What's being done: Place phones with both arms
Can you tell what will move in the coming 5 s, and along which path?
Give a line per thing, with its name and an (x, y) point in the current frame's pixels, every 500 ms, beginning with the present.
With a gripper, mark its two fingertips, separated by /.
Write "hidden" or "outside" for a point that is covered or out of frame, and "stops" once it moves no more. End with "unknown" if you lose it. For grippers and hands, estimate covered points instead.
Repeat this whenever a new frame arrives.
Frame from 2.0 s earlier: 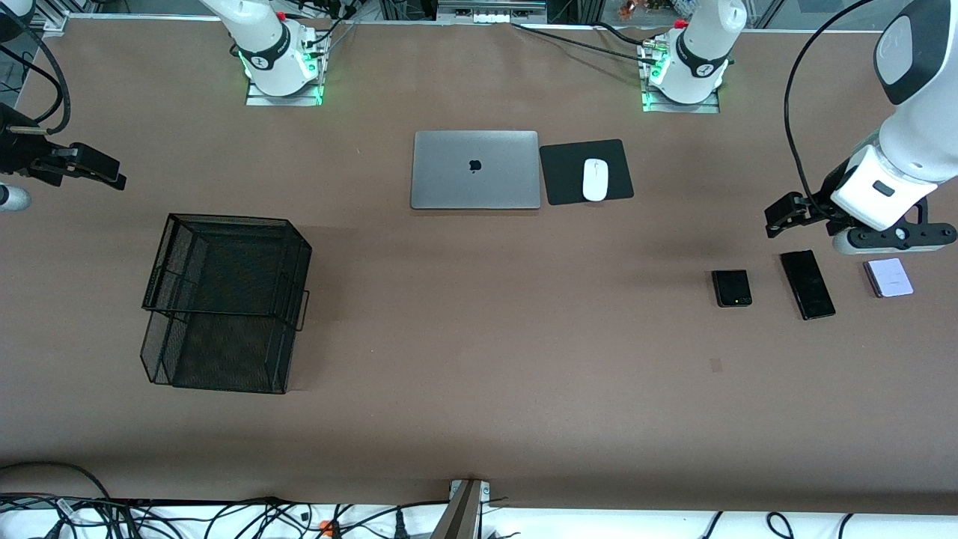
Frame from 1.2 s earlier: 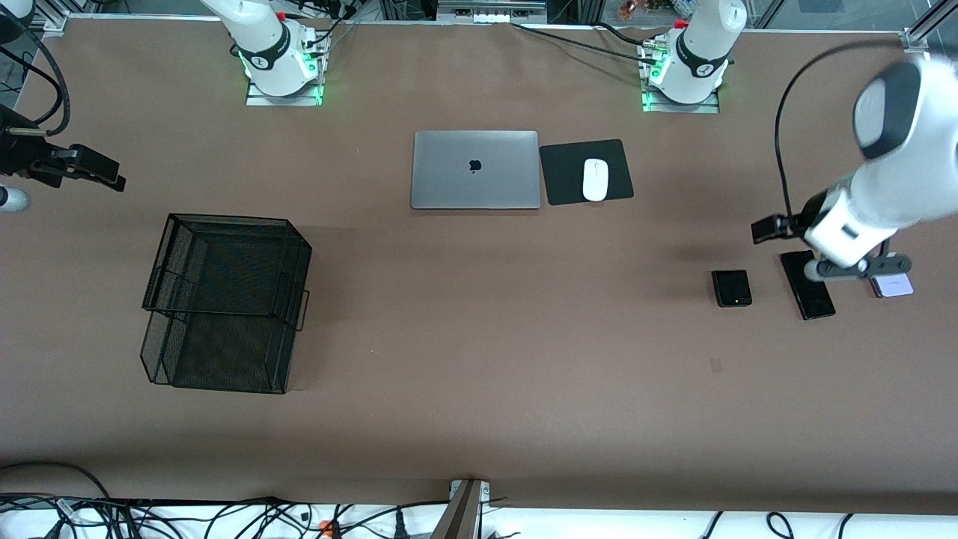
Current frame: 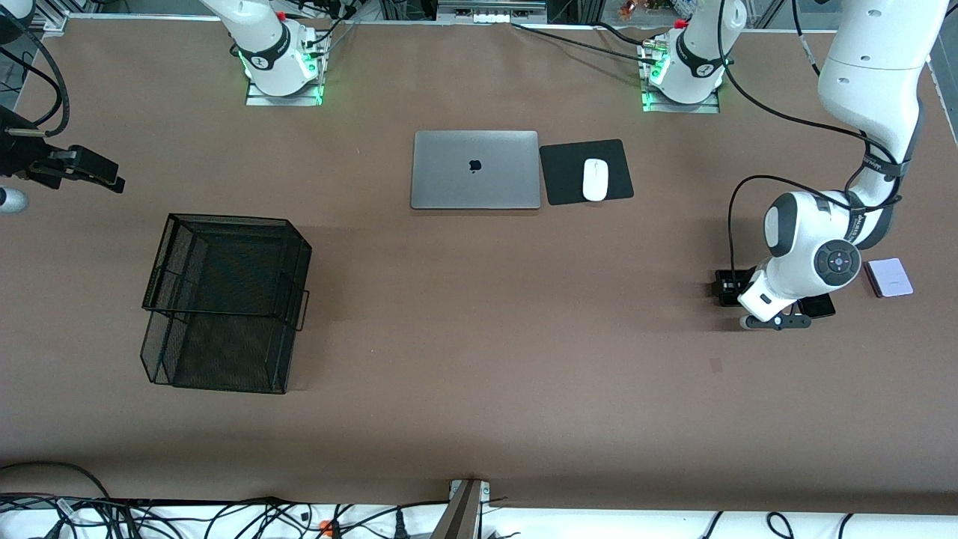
small square black phone: (732, 287) (703, 287) (557, 270) (473, 256) (474, 256) (474, 256) hidden hidden hidden hidden hidden
long black smartphone: (807, 284) (807, 284) (807, 284) (807, 284) hidden (807, 284) (807, 284) (807, 284) (806, 284) (809, 279) (740, 273)
robot's left gripper: (717, 292)/(750, 292) (683, 290)/(715, 293) (521, 269)/(552, 275) (468, 265)/(506, 266) (651, 291)/(694, 285) (778, 294)/(823, 288) (797, 294)/(839, 291) (792, 290)/(831, 286) (792, 291)/(824, 288) (791, 285)/(823, 284) (767, 282)/(803, 287)
robot's right gripper: (62, 184)/(120, 188) (61, 185)/(119, 189) (62, 186)/(120, 190) (66, 190)/(123, 194) (183, 234)/(237, 235) (415, 253)/(459, 258) (451, 268)/(491, 273) (451, 270)/(489, 274) (456, 259)/(494, 262) (457, 259)/(488, 261) (410, 260)/(446, 263)

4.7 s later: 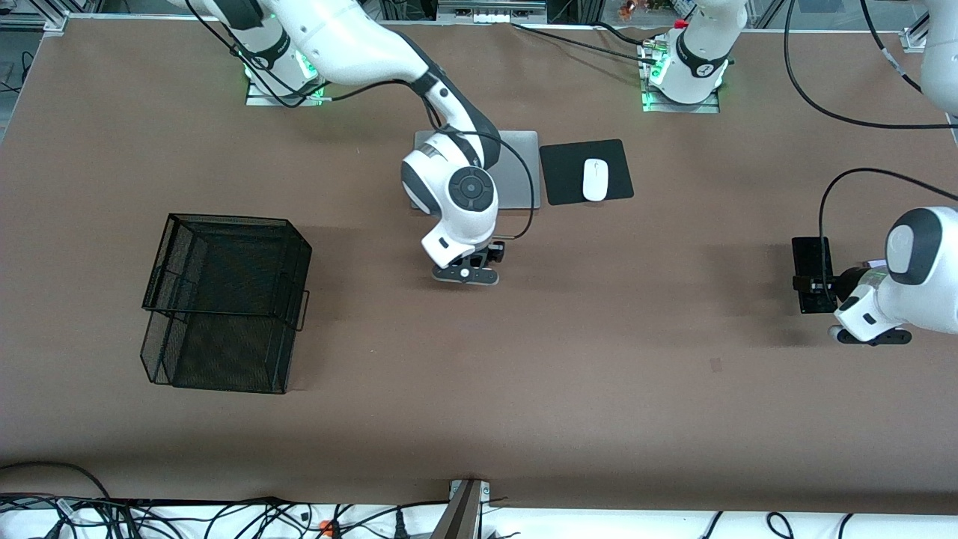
small square black phone: hidden hidden (178, 252) (187, 256) (200, 263) stops
long black smartphone: (813, 275) (674, 270) (534, 265) (488, 264) stops
robot's left gripper: (795, 280)/(830, 280) (676, 277)/(710, 286) (496, 270)/(527, 275) (520, 275)/(559, 271) (699, 300)/(743, 293) (838, 286)/(884, 282) (885, 275)/(928, 276) (875, 277)/(916, 278) (867, 278)/(906, 279) stops
robot's right gripper: (452, 260)/(483, 264) (324, 266)/(364, 266) (168, 256)/(209, 254) (171, 252)/(207, 253) (166, 268)/(210, 270) (189, 269)/(238, 270) (360, 246)/(405, 254) (452, 243)/(490, 250) (470, 244)/(507, 248) (472, 250)/(506, 253) (471, 254)/(502, 257)

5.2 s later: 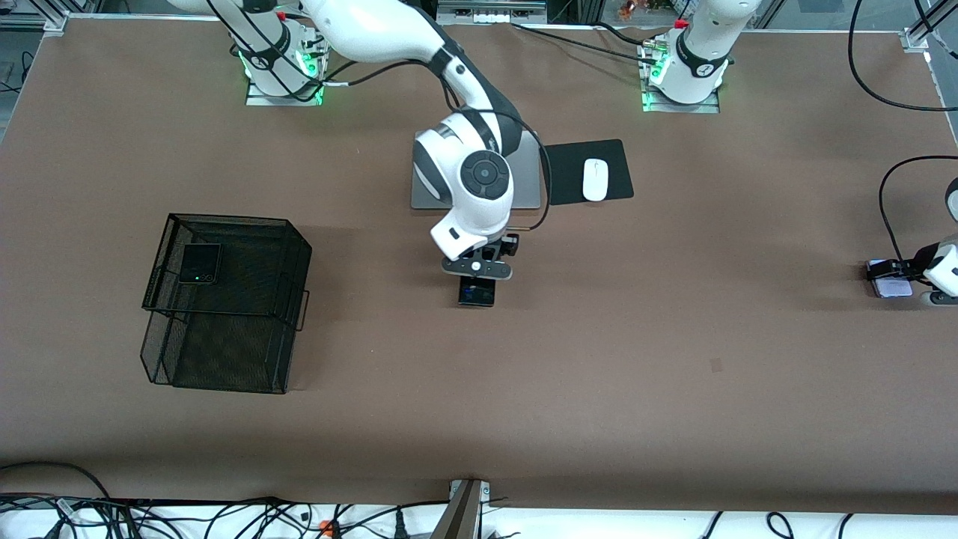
long black smartphone: (479, 273) (336, 266) (250, 259) (240, 260) (251, 268) stops
lavender folded phone: (889, 279) (883, 290) (780, 297) (583, 282) hidden (497, 252) stops
robot's left gripper: (871, 277)/(904, 277) (876, 284)/(914, 287) (774, 302)/(811, 312) (568, 278)/(602, 285) (482, 248)/(516, 253) (501, 246)/(540, 247) (651, 281)/(696, 284) (742, 255)/(797, 261) (785, 227)/(845, 228) (785, 197)/(846, 198) (783, 197)/(844, 199)
robot's right gripper: (462, 253)/(496, 257) (333, 263)/(373, 265) (203, 238)/(241, 237) (222, 242)/(257, 241) (225, 254)/(268, 254) (213, 255)/(258, 253) (256, 250)/(301, 256) (410, 243)/(446, 265) (472, 244)/(499, 270) (486, 245)/(513, 270) (478, 241)/(508, 264)

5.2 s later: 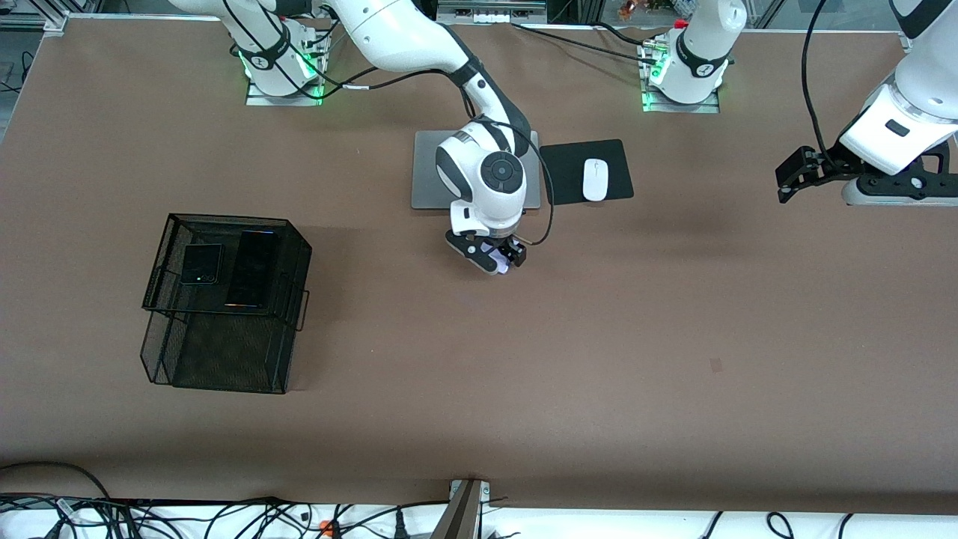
lavender folded phone: (497, 252) (497, 252) (497, 252) (407, 263) (272, 294) (190, 339) (209, 354) (213, 353) stops
robot's right gripper: (478, 241)/(507, 263) (481, 245)/(511, 266) (483, 247)/(511, 265) (429, 247)/(465, 262) (221, 289)/(266, 291) (171, 343)/(213, 341) (192, 360)/(232, 357) (178, 357)/(222, 354) (132, 304)/(183, 297) (113, 243)/(168, 242) (73, 193)/(130, 195)

